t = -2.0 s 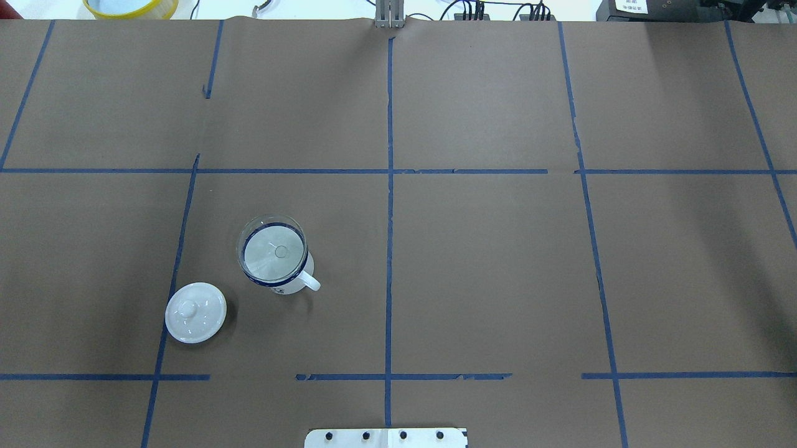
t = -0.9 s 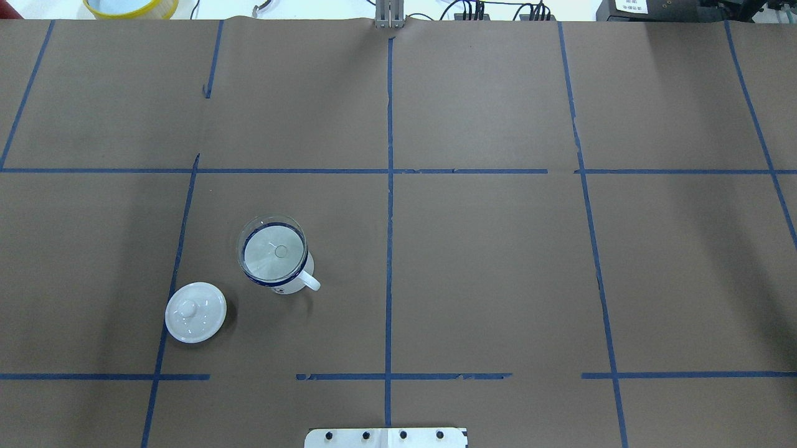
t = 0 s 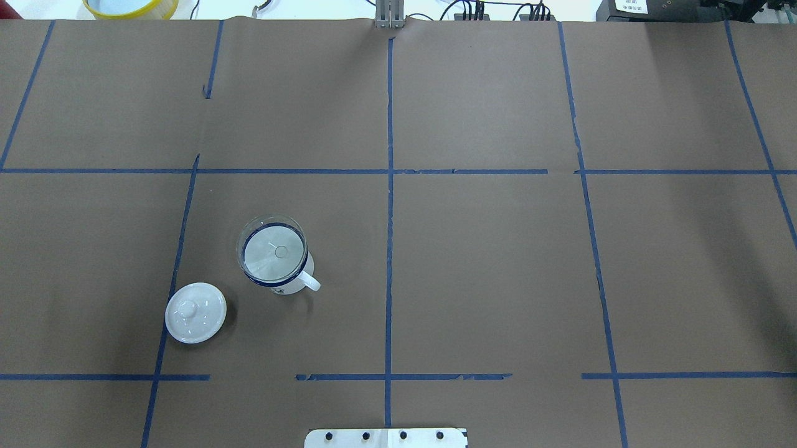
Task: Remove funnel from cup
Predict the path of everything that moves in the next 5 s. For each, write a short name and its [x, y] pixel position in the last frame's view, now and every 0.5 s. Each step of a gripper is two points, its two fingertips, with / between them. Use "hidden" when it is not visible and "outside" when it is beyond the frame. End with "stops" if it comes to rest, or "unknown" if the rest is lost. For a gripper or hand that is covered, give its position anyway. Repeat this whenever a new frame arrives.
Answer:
clear glass funnel: [273, 251] [273, 251] [273, 251] [273, 251] [273, 251] [273, 251] [273, 251] [268, 252] [250, 220] [257, 144] [258, 121]
robot's left gripper: outside outside/[15, 136] [147, 189]/[185, 141] [236, 209]/[262, 163] [259, 227]/[280, 183] [267, 239]/[287, 199] [277, 240]/[288, 216] [285, 224]/[286, 222] [265, 174]/[267, 172] [273, 107]/[274, 105] [266, 92]/[267, 91]

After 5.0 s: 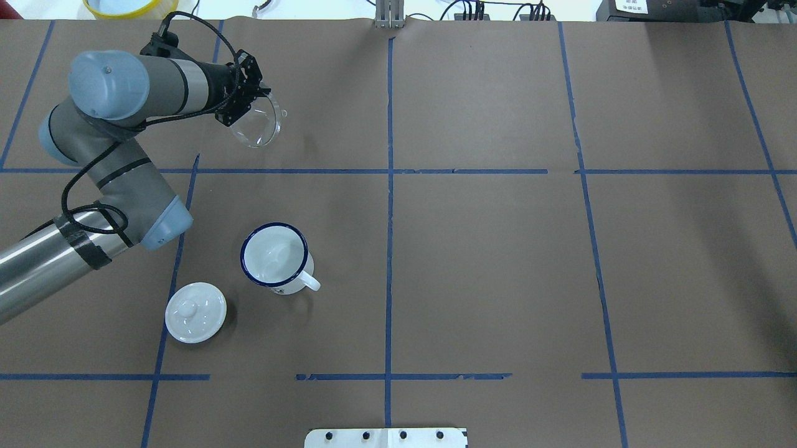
robot's left gripper: [266, 92]/[267, 91] [264, 88]/[264, 87] [261, 97]/[262, 95] [257, 116]/[262, 99] [221, 156]/[244, 120] [173, 239]/[212, 209] [162, 311]/[205, 280] [165, 318]/[206, 289] [168, 318]/[204, 292] [175, 315]/[201, 297] [178, 319]/[202, 302]

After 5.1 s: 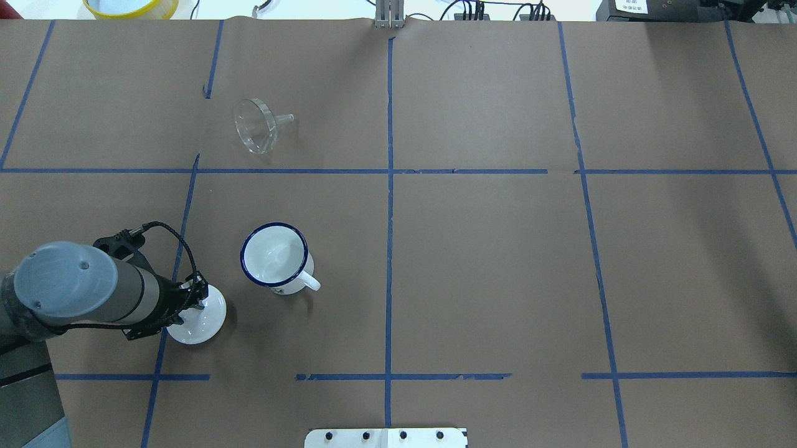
white lid with knob: [196, 312] [213, 289] [231, 266] [246, 253] [256, 253] [266, 253] [271, 253] stops
robot's left gripper: [179, 319]/[202, 303] [165, 293]/[183, 279] [186, 259]/[206, 245] [245, 249]/[263, 236] [253, 245]/[271, 234] [257, 249]/[275, 238] [257, 252]/[275, 241] [257, 252]/[275, 241] [260, 253]/[278, 242] [260, 253]/[278, 243] [252, 257]/[284, 238]

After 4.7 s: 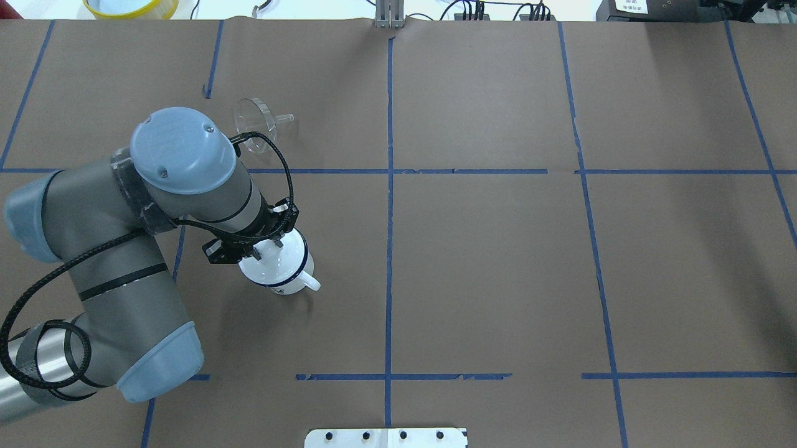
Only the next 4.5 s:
robot's left gripper: [259, 254]/[277, 243] [244, 259]/[290, 232] [174, 208]/[230, 190] outside/[29, 153] outside outside outside outside stops

